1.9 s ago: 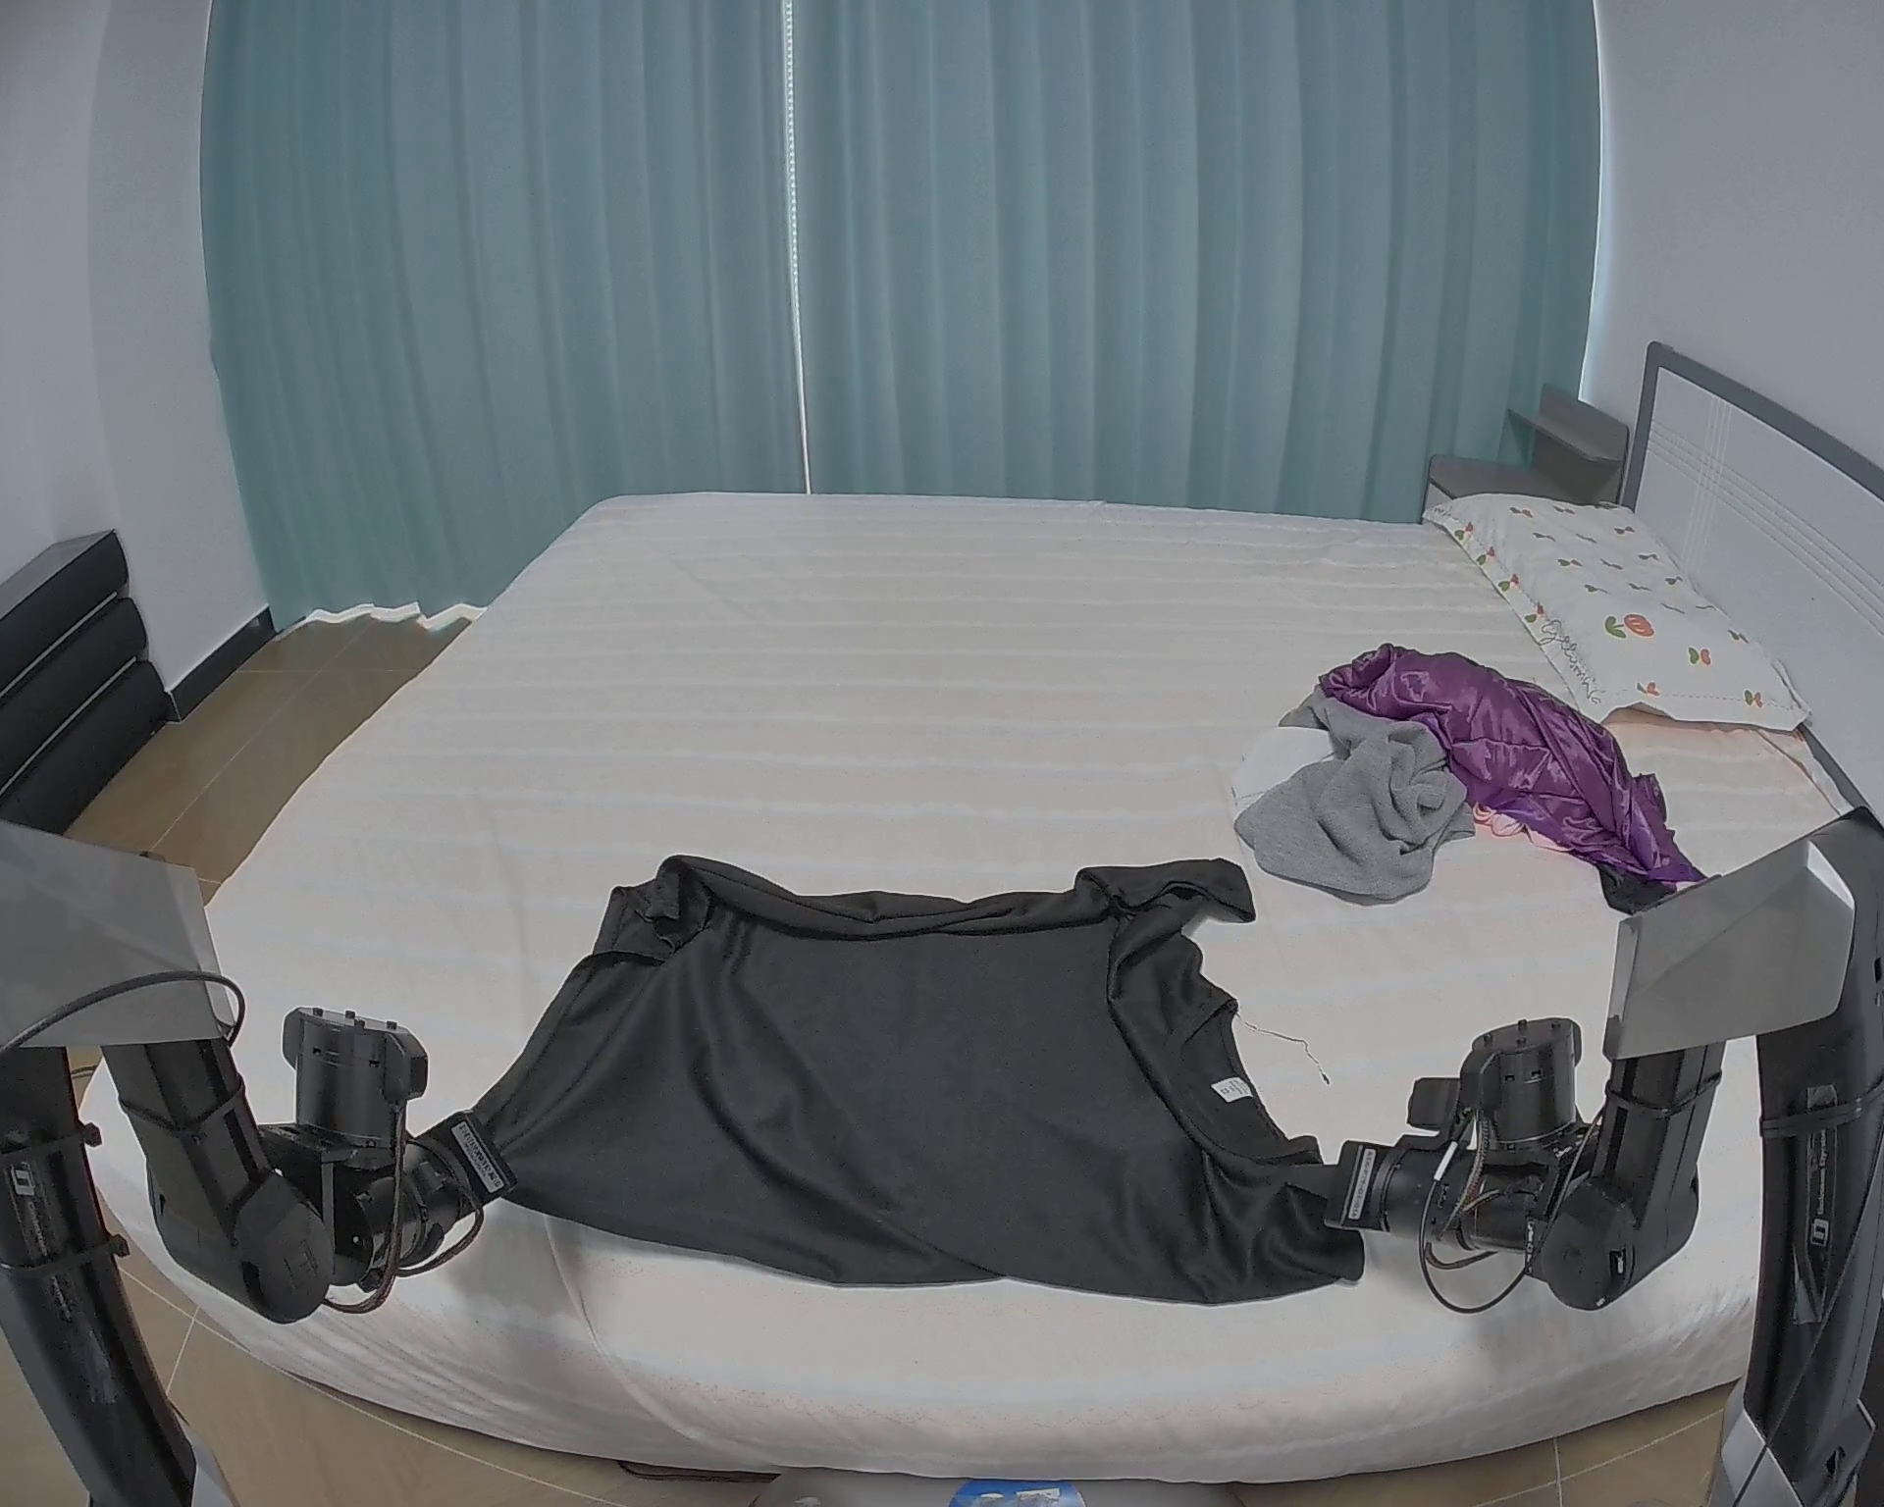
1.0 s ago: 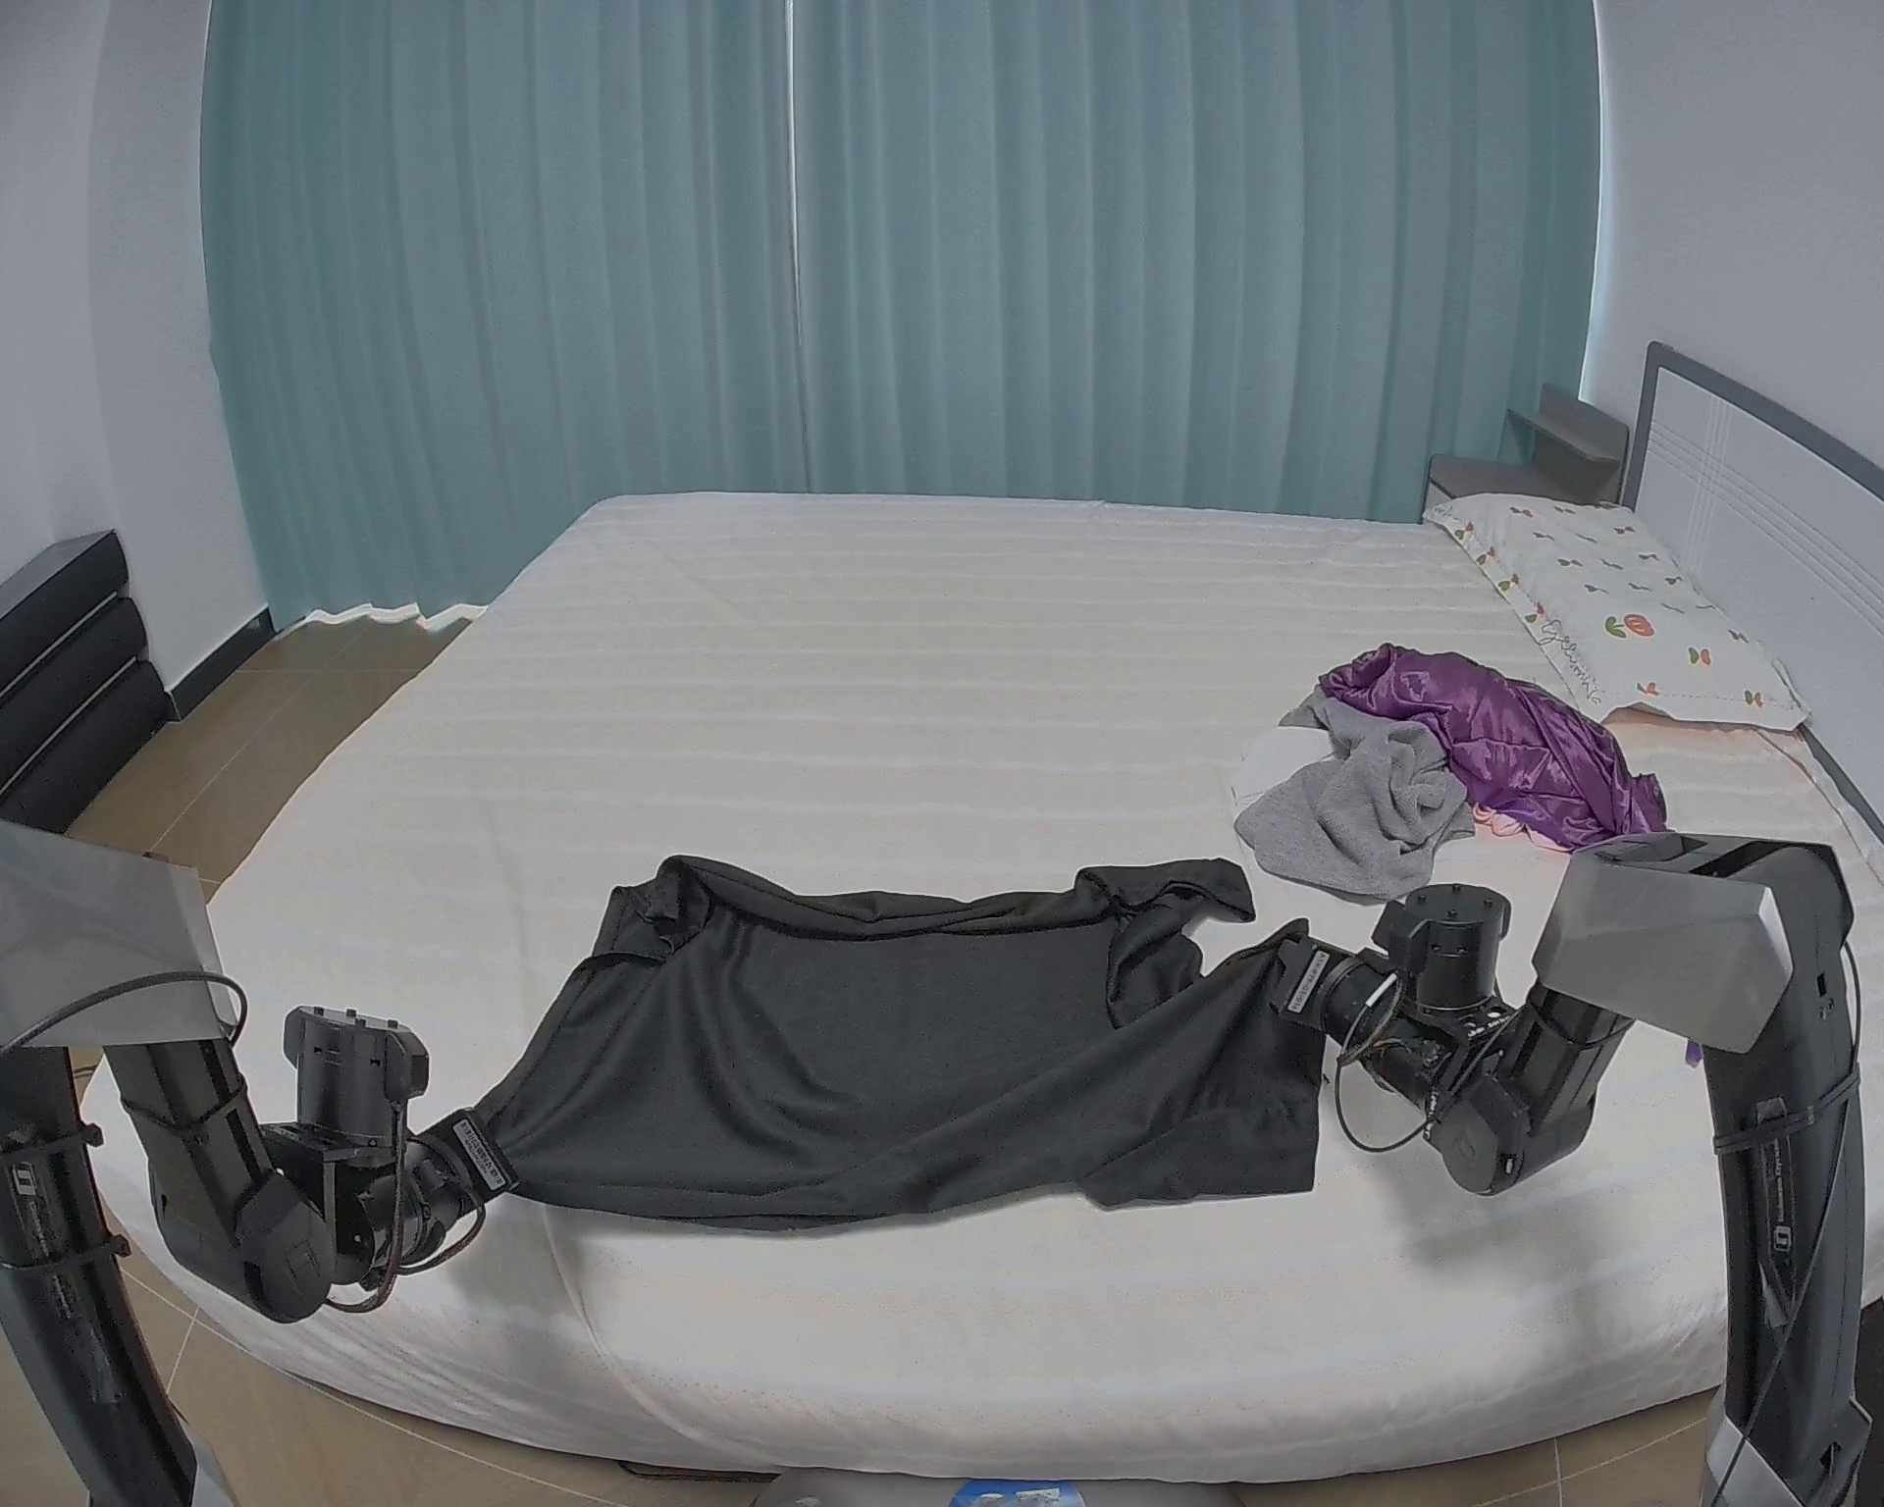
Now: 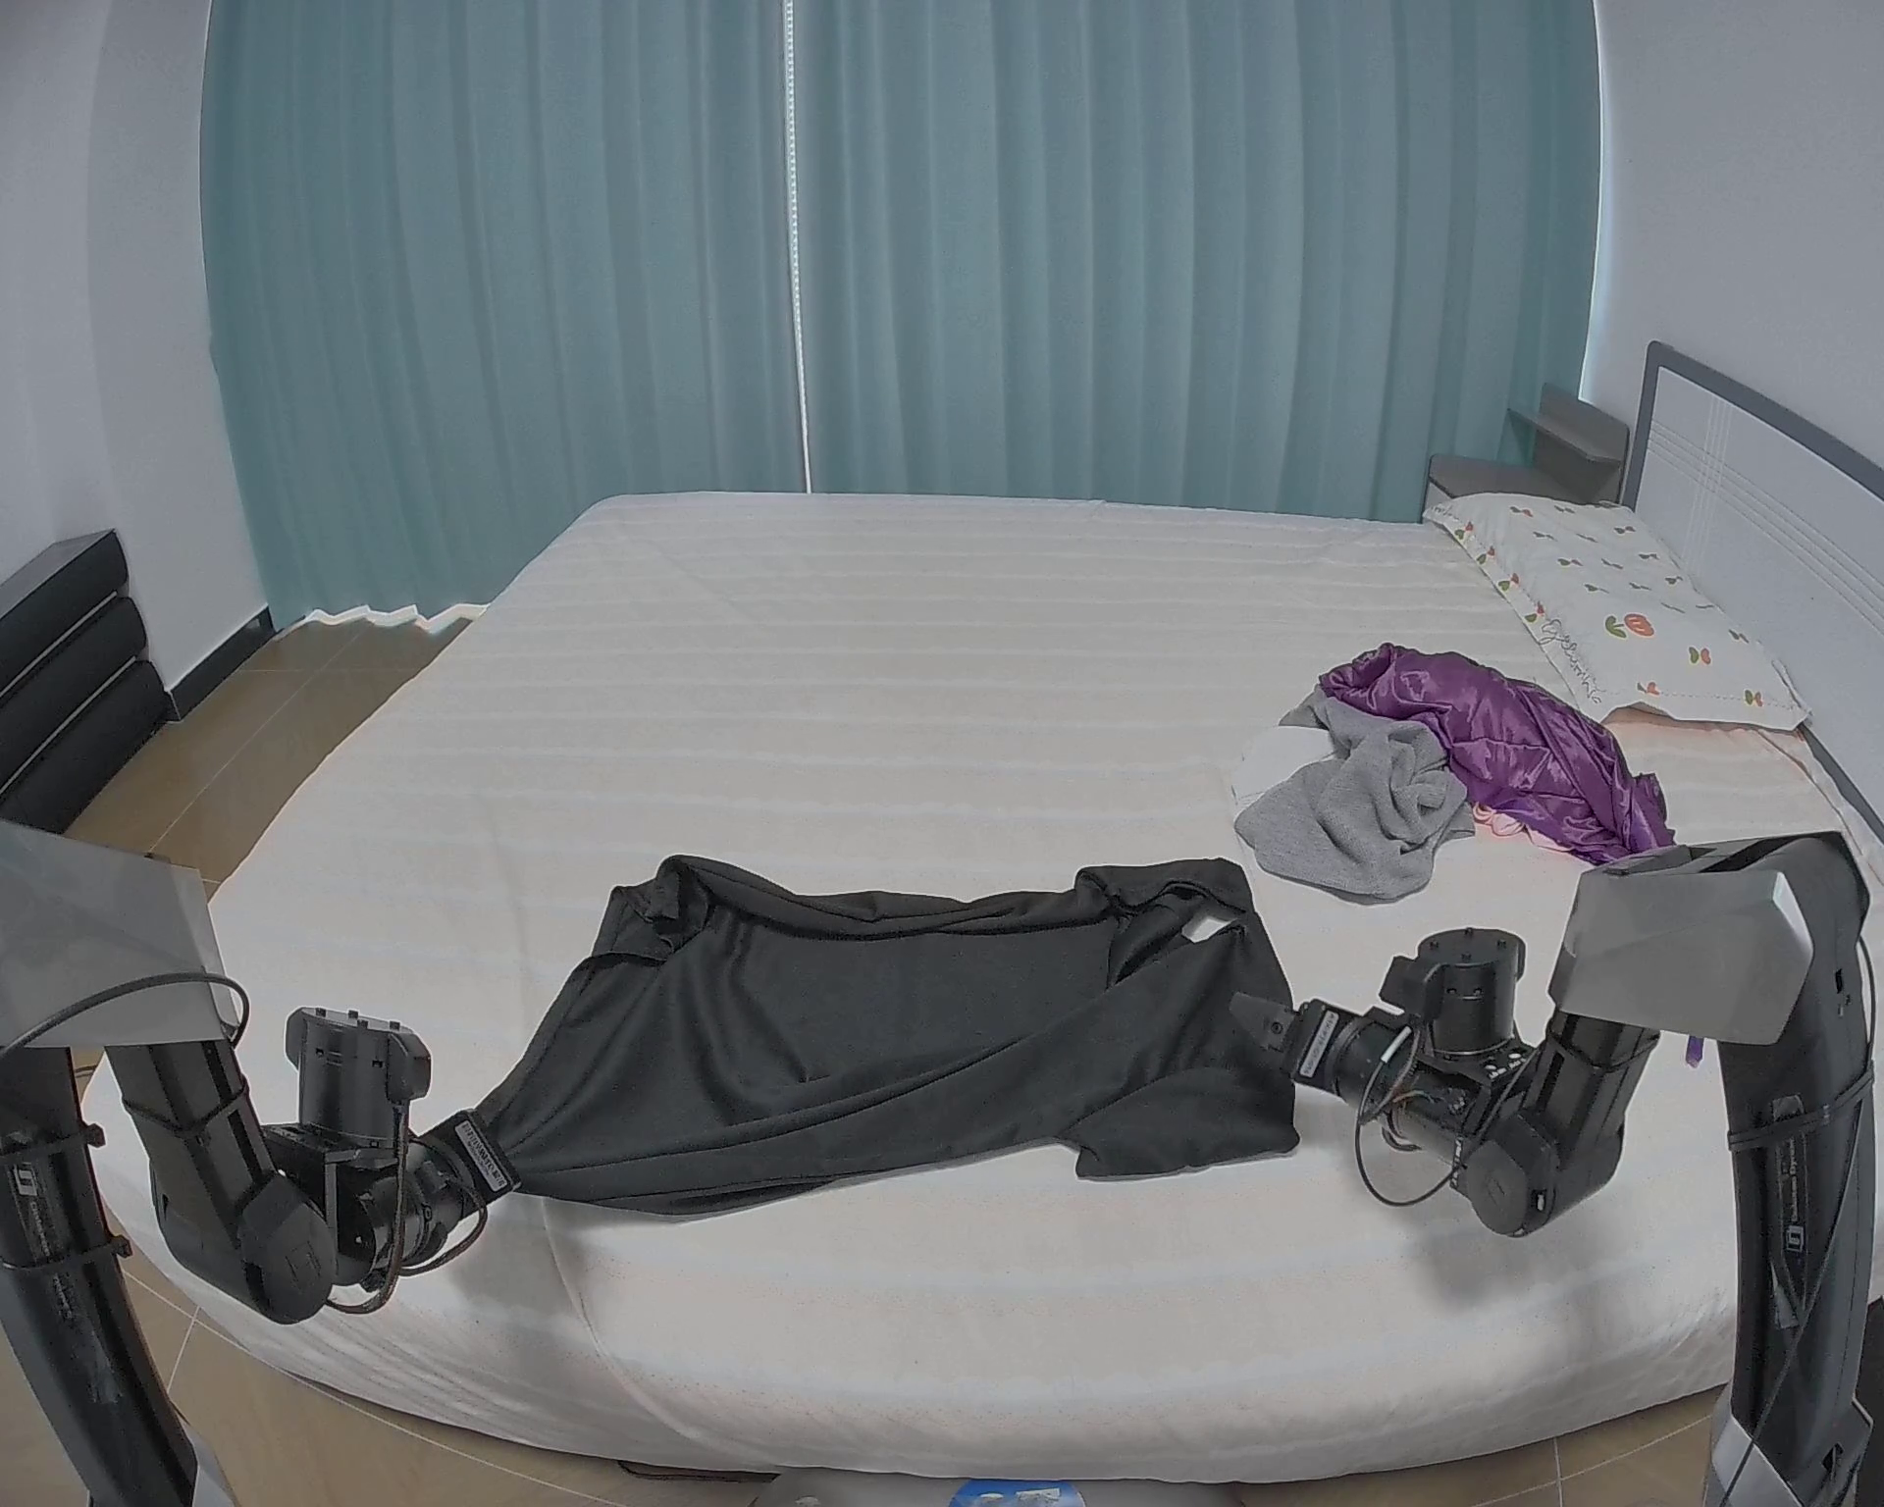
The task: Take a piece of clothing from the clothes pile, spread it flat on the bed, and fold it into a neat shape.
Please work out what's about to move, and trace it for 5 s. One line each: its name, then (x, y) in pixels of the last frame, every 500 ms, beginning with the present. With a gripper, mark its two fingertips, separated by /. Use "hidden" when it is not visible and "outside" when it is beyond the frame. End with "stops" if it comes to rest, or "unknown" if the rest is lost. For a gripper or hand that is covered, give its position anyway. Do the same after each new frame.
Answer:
black T-shirt: (904, 1039) (906, 1045) (908, 1052) (913, 1063) (929, 1092) (943, 1123) (951, 1151) stops
robot's left gripper: (472, 1163)/(478, 1160) (474, 1163)/(480, 1160) (473, 1166)/(479, 1163) (454, 1175)/(460, 1173) (438, 1203)/(445, 1201) (435, 1253)/(442, 1252) (448, 1275)/(455, 1275) (455, 1282)/(463, 1281) (455, 1281)/(463, 1280) (456, 1283)/(463, 1282) (440, 1283)/(490, 1279)
robot's right gripper: (1240, 1001)/(1334, 1034) (1218, 1125)/(1318, 1147) (1255, 1125)/(1260, 1127) (1327, 1153)/(1332, 1155) (1383, 1210)/(1388, 1212) (1392, 1282)/(1397, 1284) (1322, 1306)/(1407, 1316) (1304, 1263)/(1405, 1279) (1358, 1281)/(1373, 1283) (1414, 1304)/(1419, 1304) (1359, 1274)/(1445, 1285)

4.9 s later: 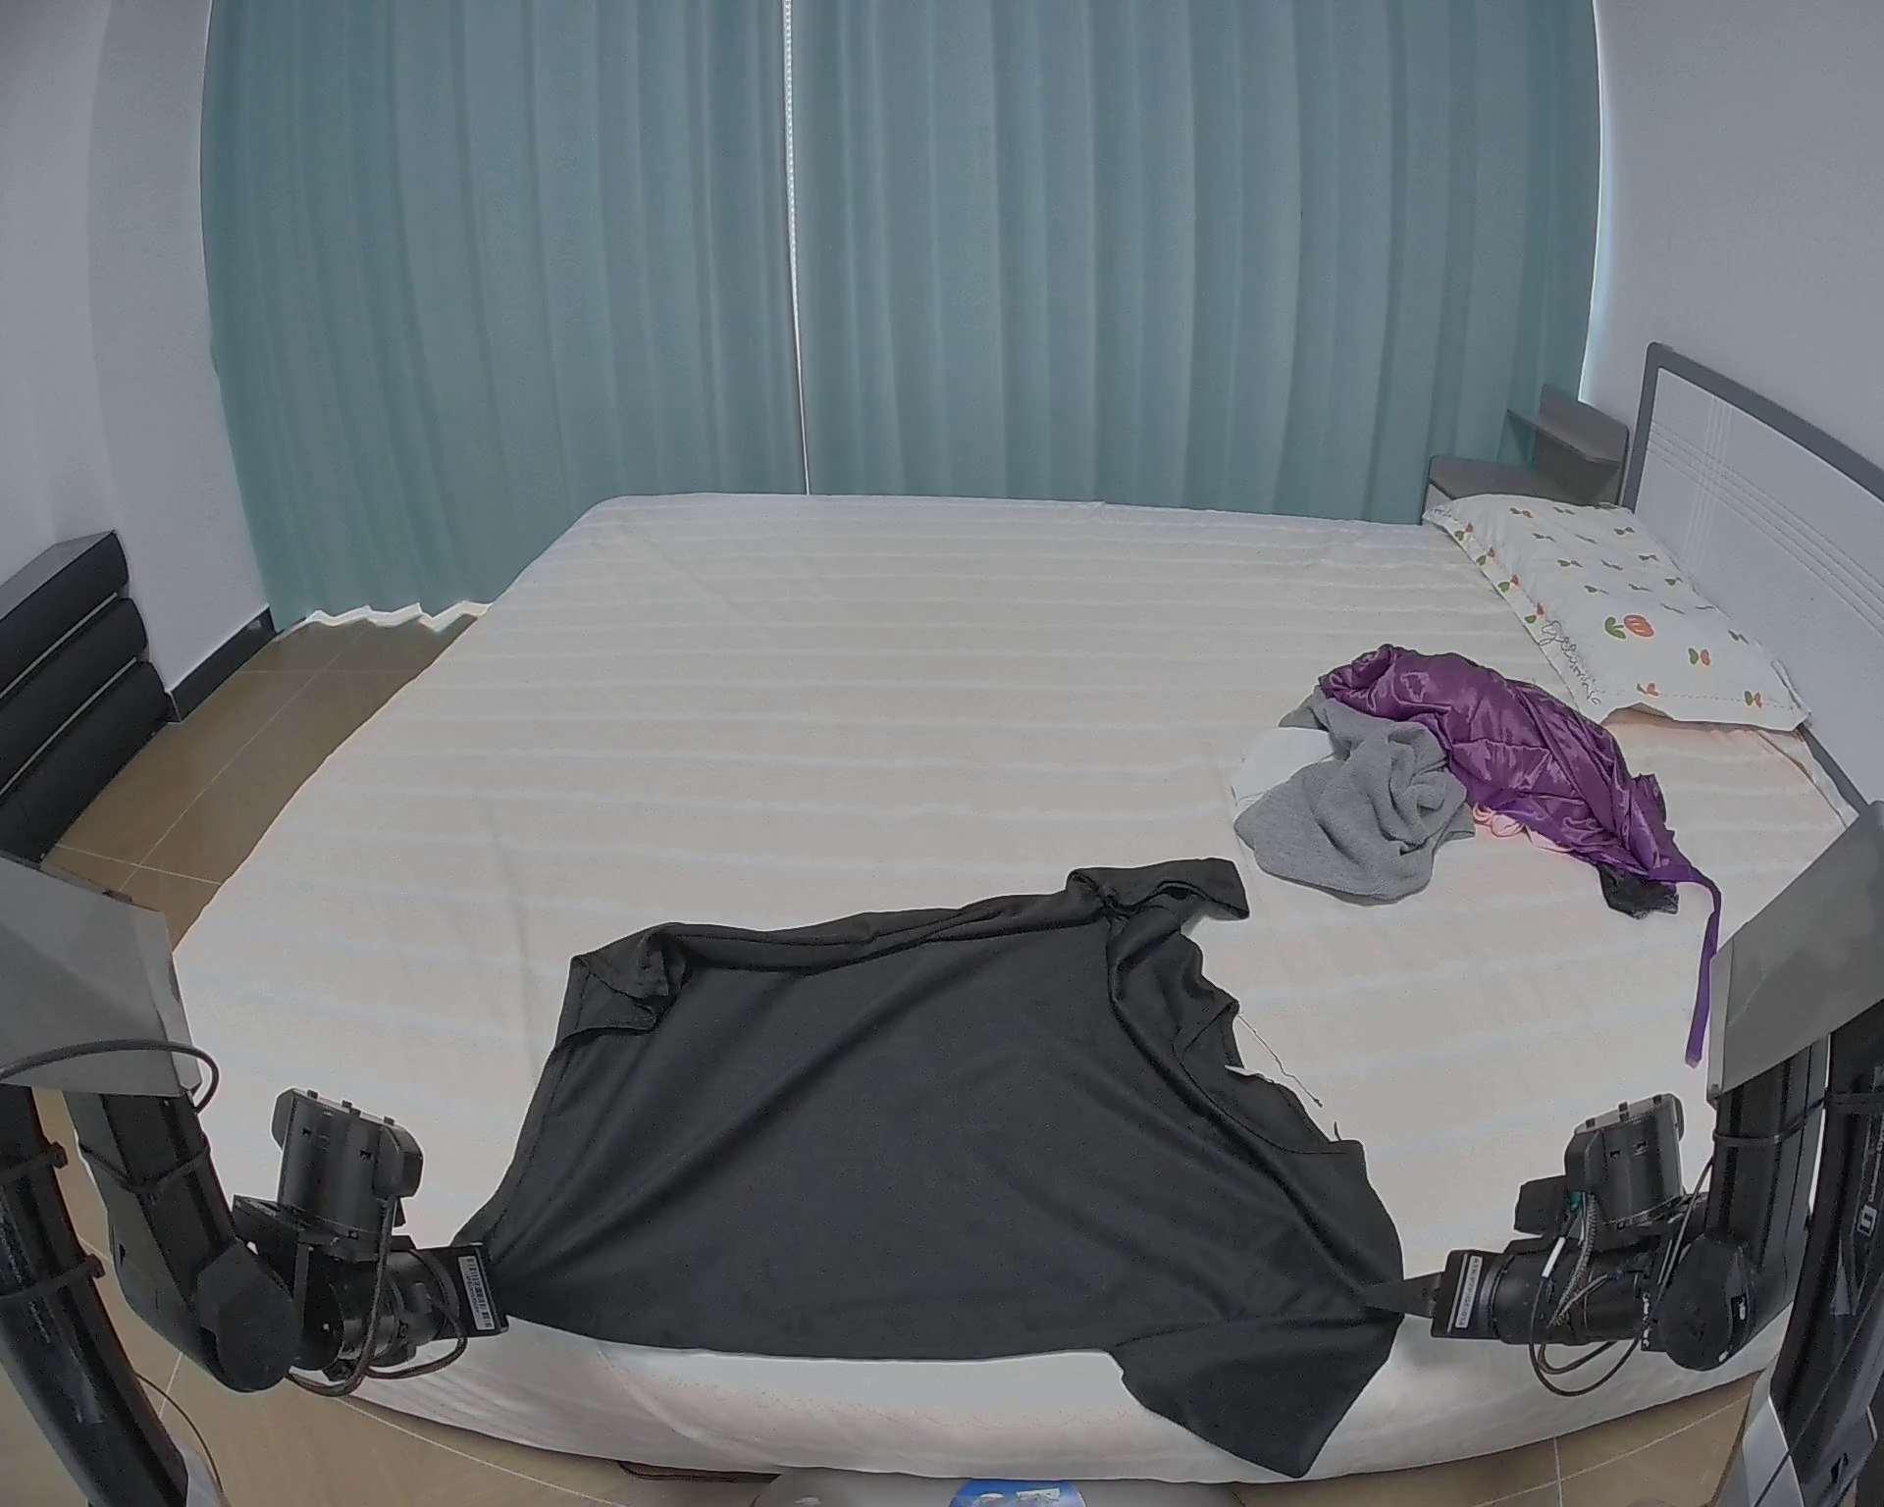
black T-shirt: (957, 1154) (957, 1154) (965, 1158) (1004, 1167) (1029, 1186) stops
robot's left gripper: (456, 1281)/(471, 1280) (401, 1251)/(525, 1229) (405, 1195)/(520, 1150) (409, 1183)/(523, 1135) (460, 1178)/(577, 1126) (539, 1120)/(655, 1067) (621, 1055)/(736, 1003) (696, 1035)/(802, 985) (686, 977)/(782, 925) (601, 874)/(685, 814) (621, 965)/(707, 907)
robot's right gripper: (1379, 1296)/(1437, 1303) (1343, 1205)/(1419, 1254) (1374, 1160)/(1436, 1229) (1373, 1159)/(1434, 1229) (1370, 1161)/(1431, 1230) (1361, 1171)/(1424, 1239) (1351, 1181)/(1414, 1250) (1343, 1187)/(1406, 1256) (1348, 1184)/(1411, 1254) stops

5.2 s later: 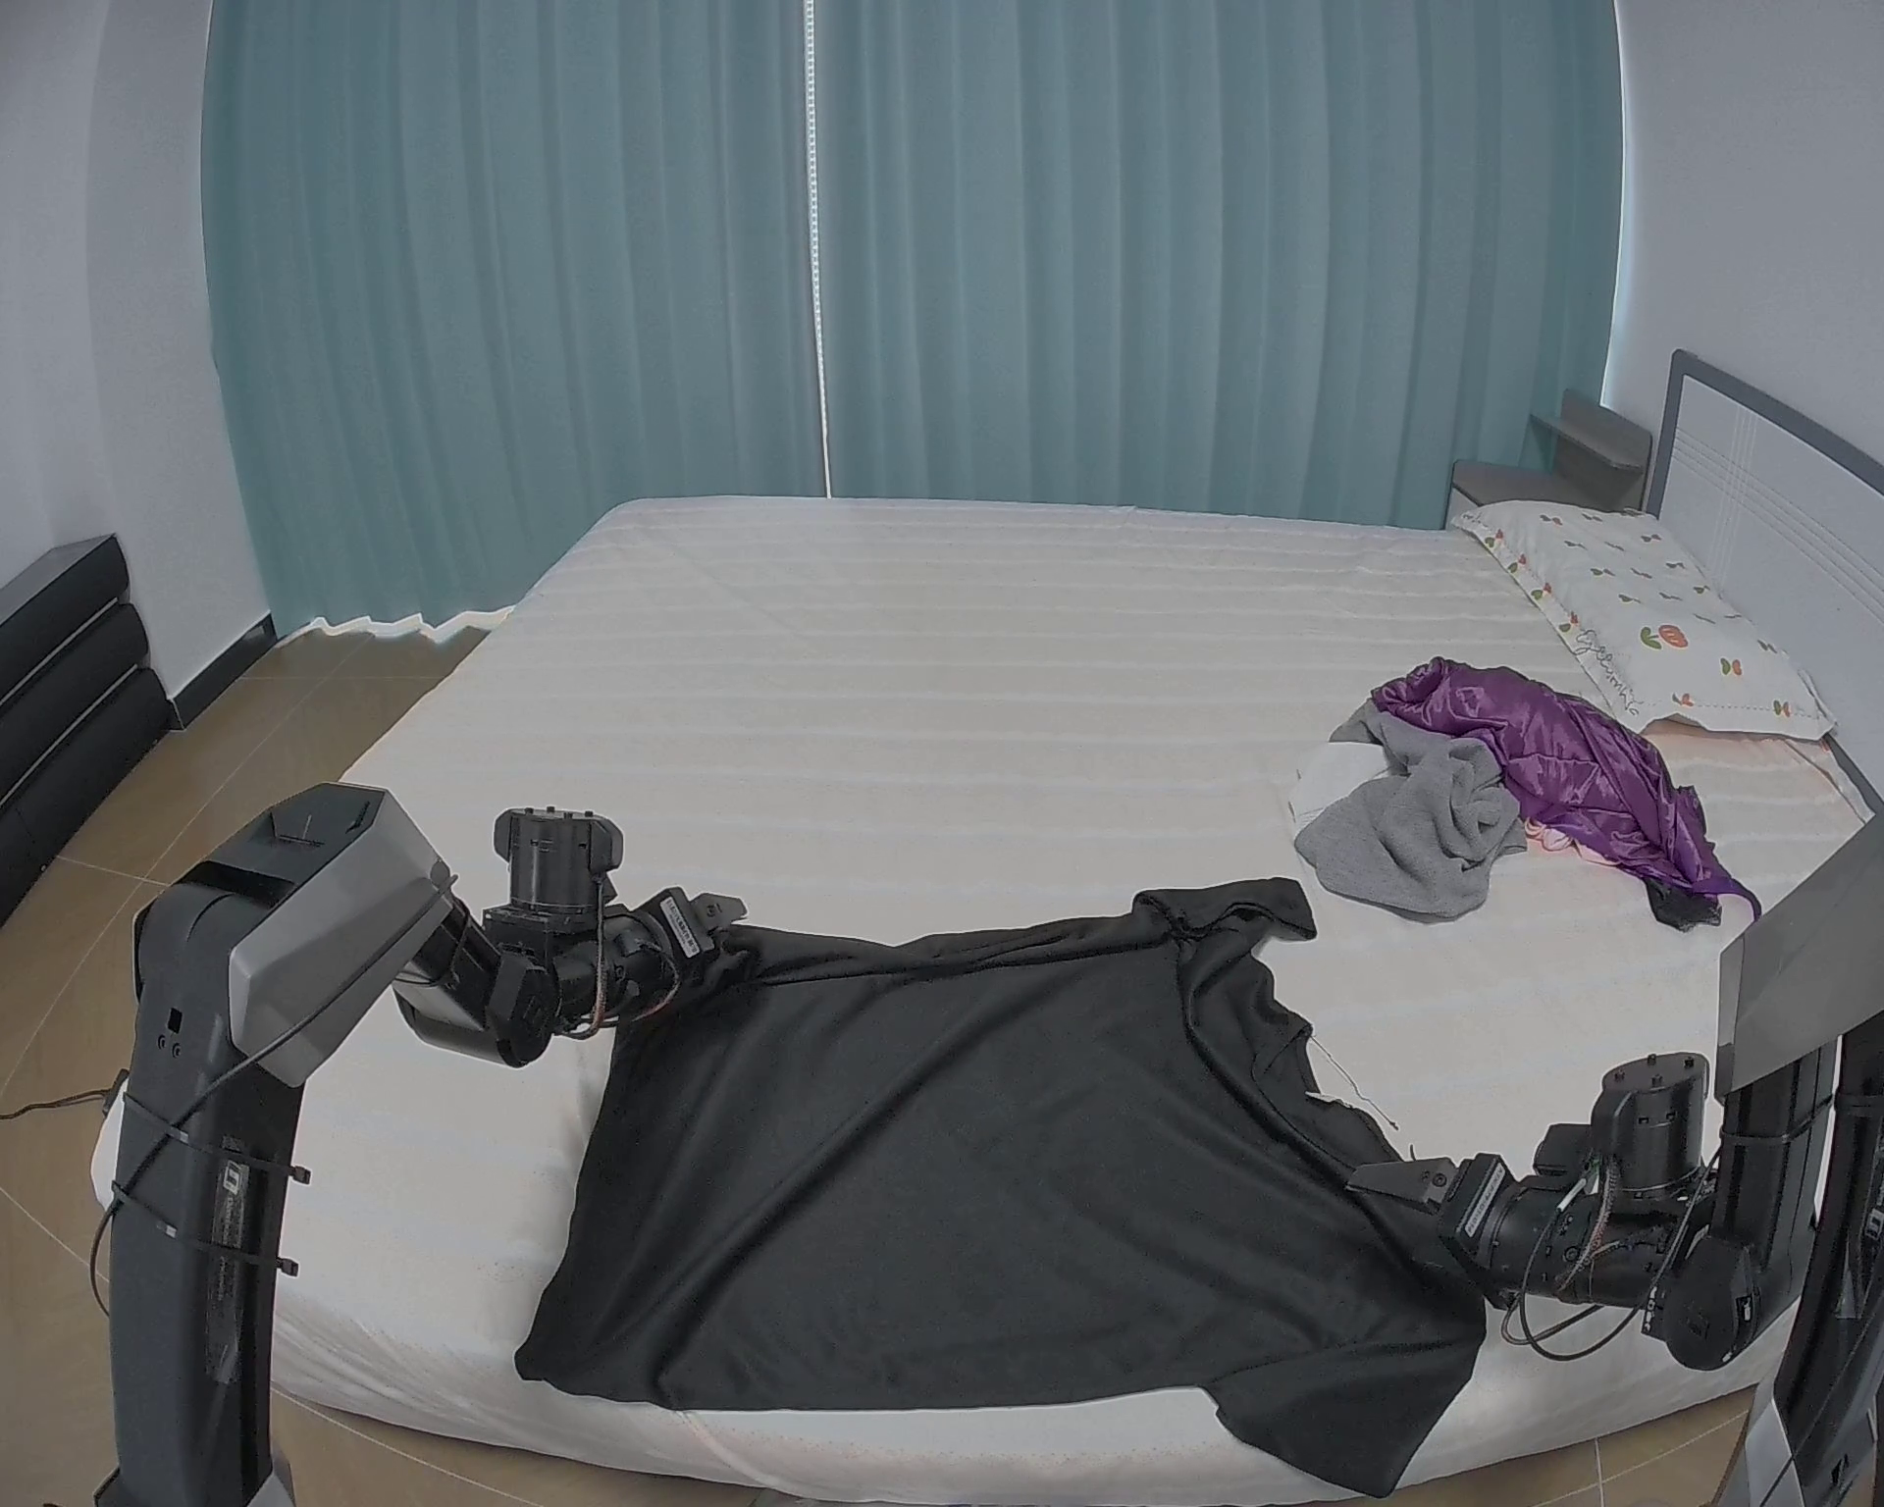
black T-shirt: (1024, 1186) (1020, 1181) (1002, 1161) (996, 1158) (998, 1163) (1001, 1167) (1002, 1170) (994, 1165) stops
robot's left gripper: (648, 960)/(732, 907) (662, 894)/(666, 890) (627, 847)/(632, 843) (610, 827)/(615, 824) (538, 813)/(543, 809) (551, 881)/(609, 834) (615, 934)/(695, 874) (637, 897)/(642, 892) (549, 843)/(554, 839) (535, 852)/(540, 847) (533, 863)/(537, 858)
robot's right gripper: (1358, 1180)/(1420, 1252) (1358, 1181)/(1420, 1253) (1339, 1111)/(1399, 1183) (1277, 966)/(1349, 1041) (1213, 908)/(1297, 967) (1221, 917)/(1304, 977) (1244, 916)/(1323, 979) (1239, 914)/(1317, 978) (1231, 910)/(1310, 972) (1200, 922)/(1281, 979) (1226, 945)/(1266, 974)

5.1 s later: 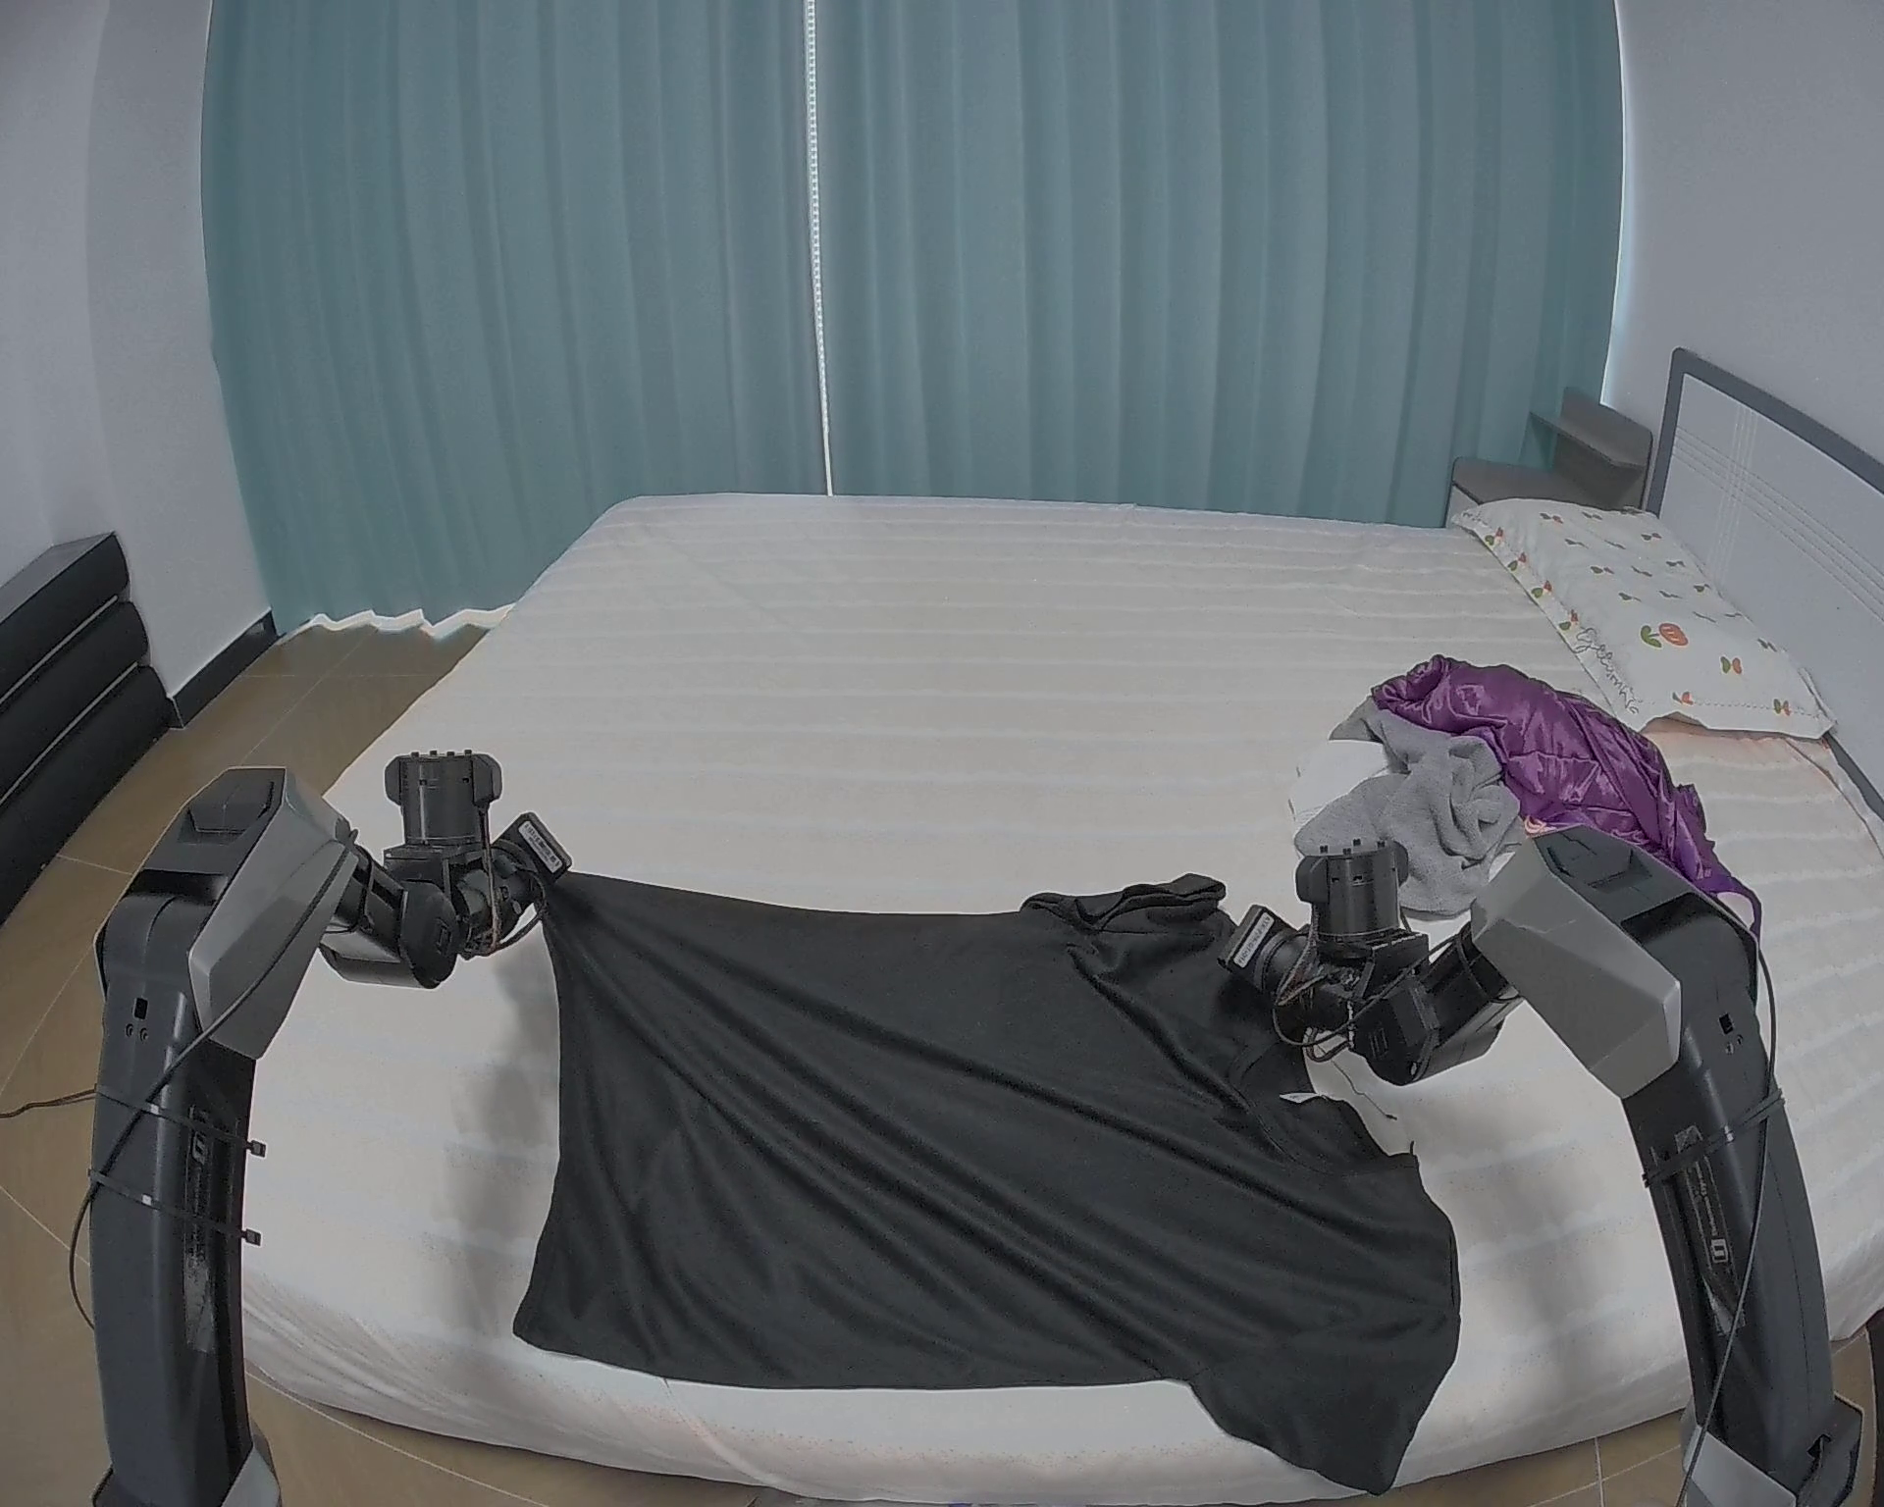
black T-shirt: (983, 1160) (987, 1142) (993, 1115) (998, 1108) (999, 1123) (1004, 1130) (1004, 1130) (1004, 1130) (1002, 1118) (994, 1067) (992, 1051)
robot's left gripper: (533, 867)/(537, 862) (536, 862)/(540, 857) (557, 833)/(562, 829) (583, 829)/(588, 824) (601, 854)/(608, 847) (565, 907)/(638, 840) (515, 973)/(593, 898) (481, 1121)/(562, 1034) (485, 1184)/(566, 1098) (488, 1194)/(568, 1108) (495, 1219)/(584, 1148)
robot's right gripper: (1240, 948)/(1253, 958) (1290, 891)/(1294, 895) (1337, 824)/(1341, 828) (1350, 825)/(1354, 829) (1336, 865)/(1341, 869) (1303, 852)/(1381, 907) (1346, 926)/(1427, 988) (1399, 1074)/(1475, 1139) (1390, 1150)/(1462, 1218) stops

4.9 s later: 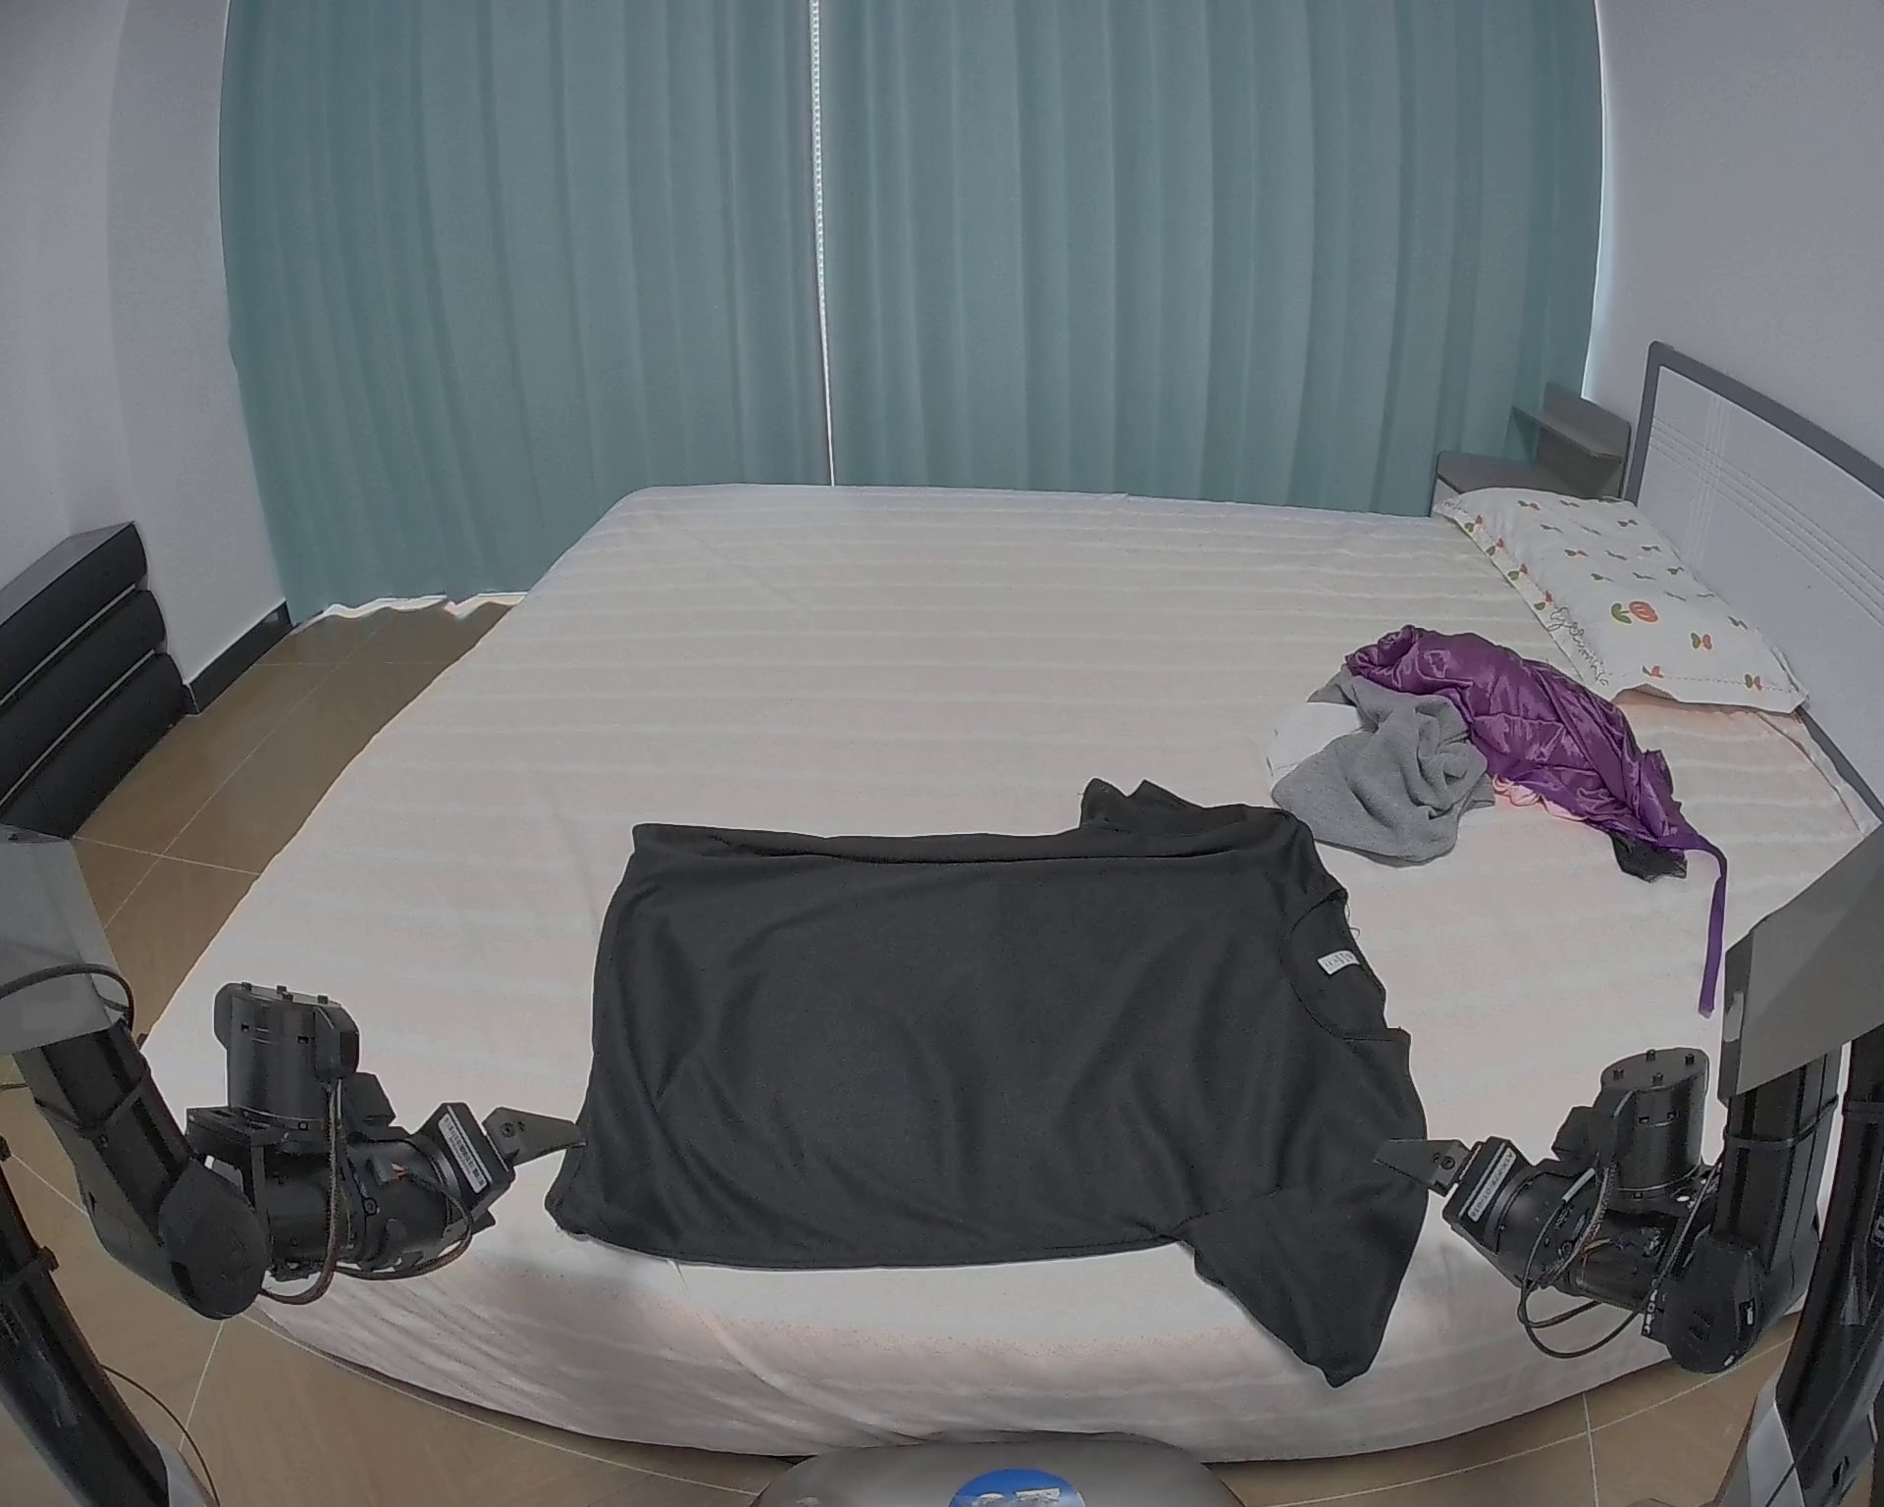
robot's left gripper: (490, 1211)/(575, 1132) (514, 1227)/(618, 1171) (551, 1241)/(629, 1204) (560, 1238)/(566, 1235) (528, 1223)/(600, 1187) (556, 1209)/(593, 1192) (545, 1227)/(551, 1224) (531, 1236)/(537, 1233) stops
robot's right gripper: (1387, 1154)/(1459, 1222) (1384, 1157)/(1457, 1225) (1383, 1159)/(1456, 1226) (1383, 1160)/(1456, 1227) (1382, 1161)/(1455, 1228) (1382, 1163)/(1455, 1230) (1383, 1162)/(1456, 1230) (1372, 1179)/(1449, 1243) (1346, 1220)/(1428, 1272) (1394, 1258)/(1399, 1260) (1355, 1260)/(1415, 1287)

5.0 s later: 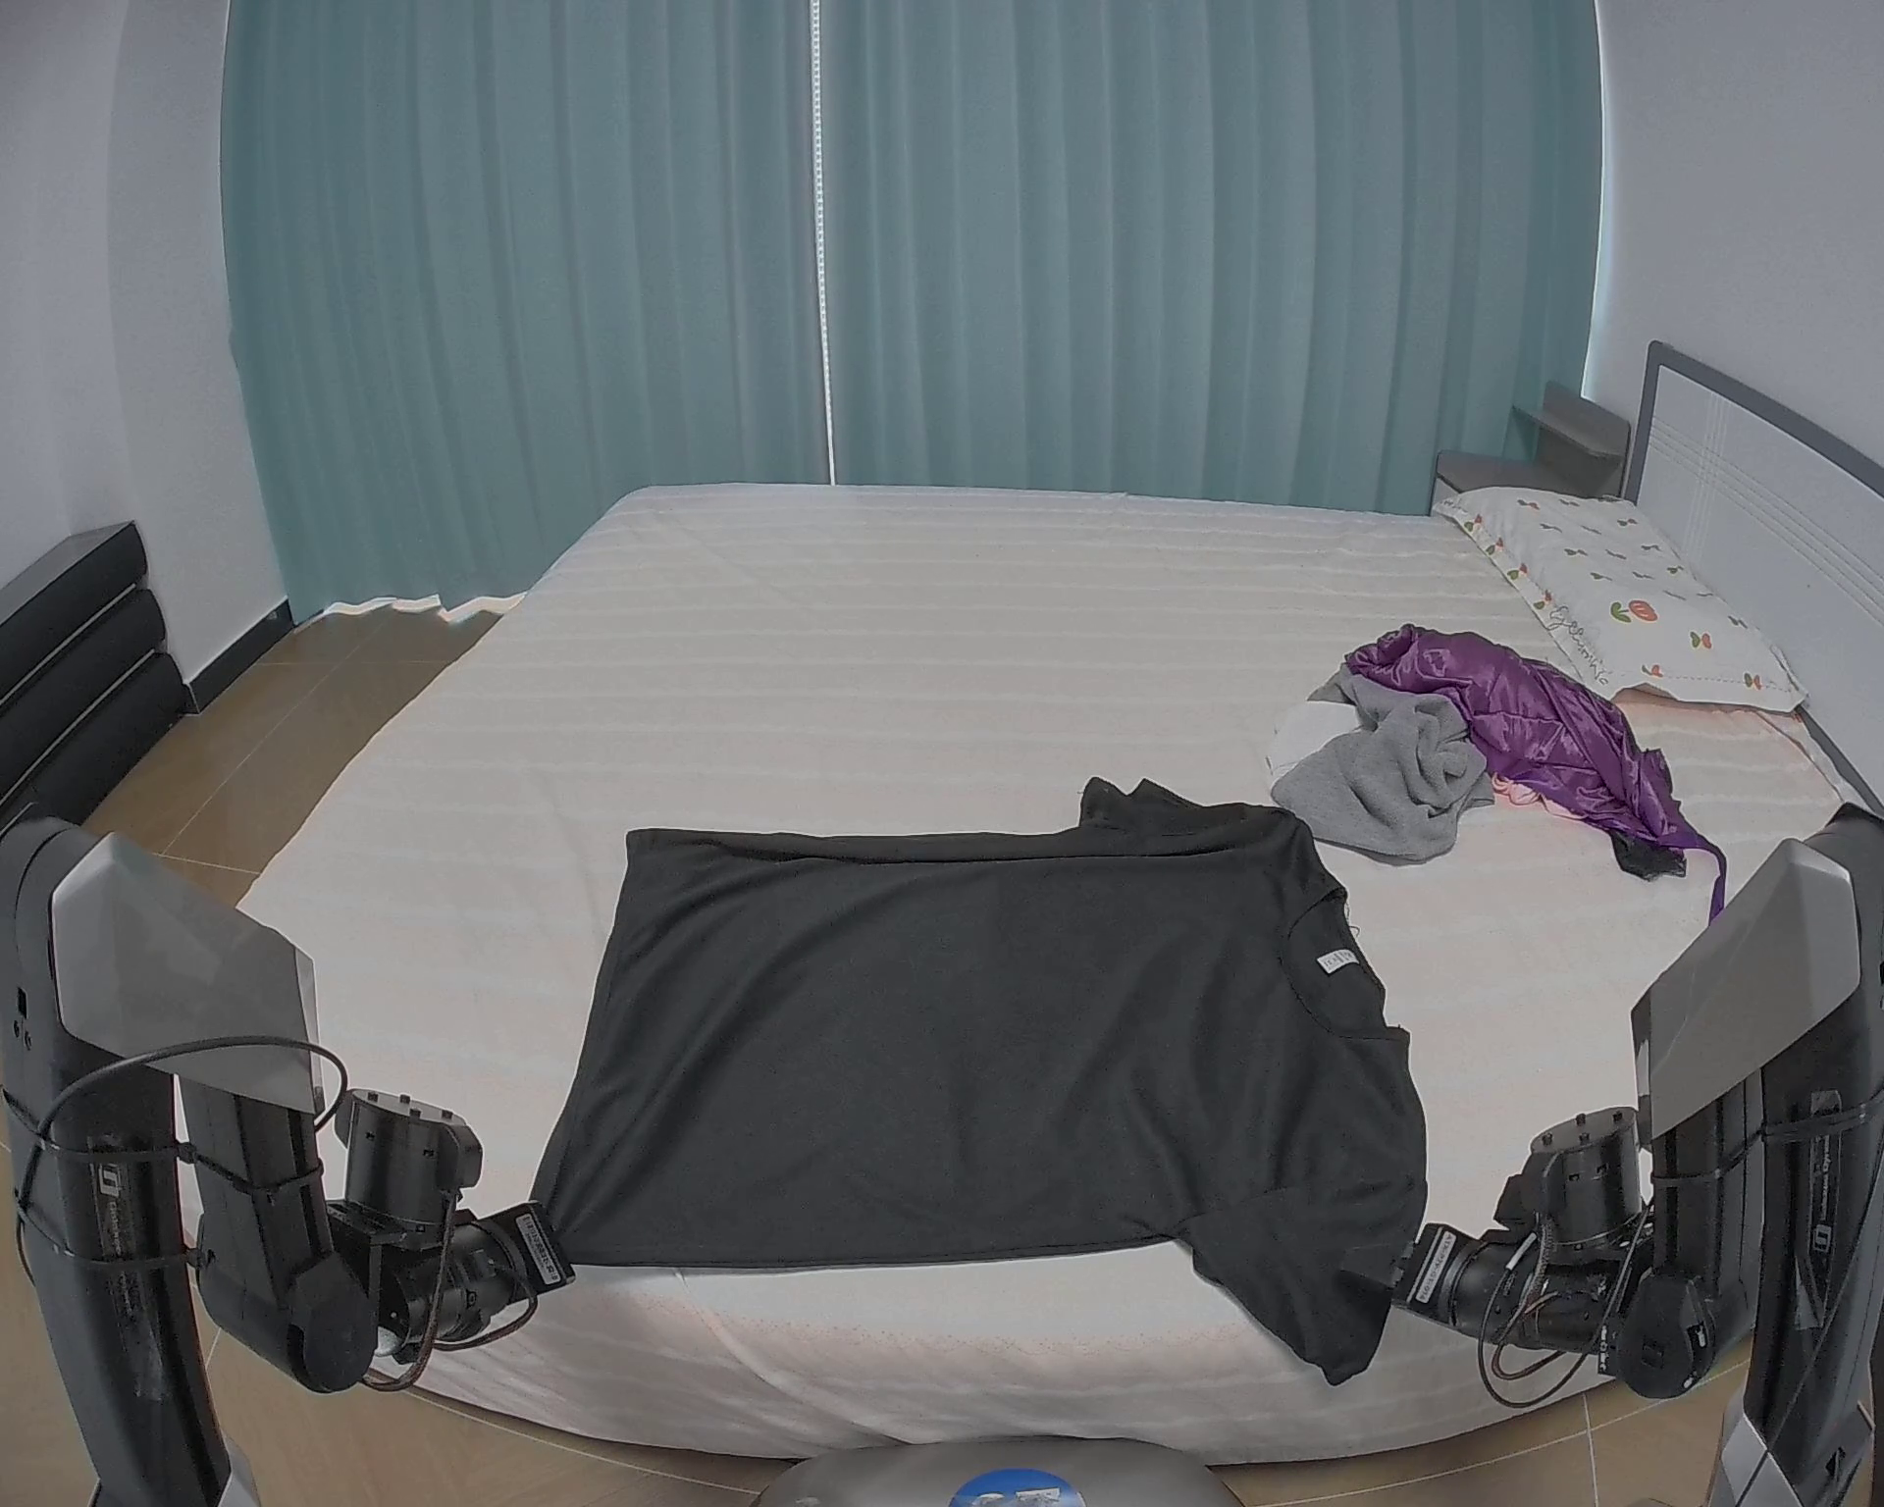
black T-shirt: (989, 1054) (989, 1054) (991, 1055) (995, 1060) (998, 1080) (995, 1110) stops
robot's left gripper: (534, 1244)/(540, 1241) (534, 1243)/(540, 1241) (530, 1248)/(537, 1246) (517, 1251)/(524, 1250) (499, 1276)/(506, 1275) (477, 1305)/(484, 1305) (483, 1318)/(491, 1319) stops
robot's right gripper: (1355, 1260)/(1415, 1287) (1366, 1261)/(1379, 1266) (1397, 1263)/(1401, 1265) (1429, 1264)/(1434, 1266) (1455, 1290)/(1460, 1291) (1457, 1337)/(1462, 1338) (1434, 1322)/(1442, 1322) (1365, 1272)/(1461, 1287) (1392, 1231)/(1462, 1254) (1450, 1253)/(1455, 1255) (1418, 1239)/(1476, 1262)

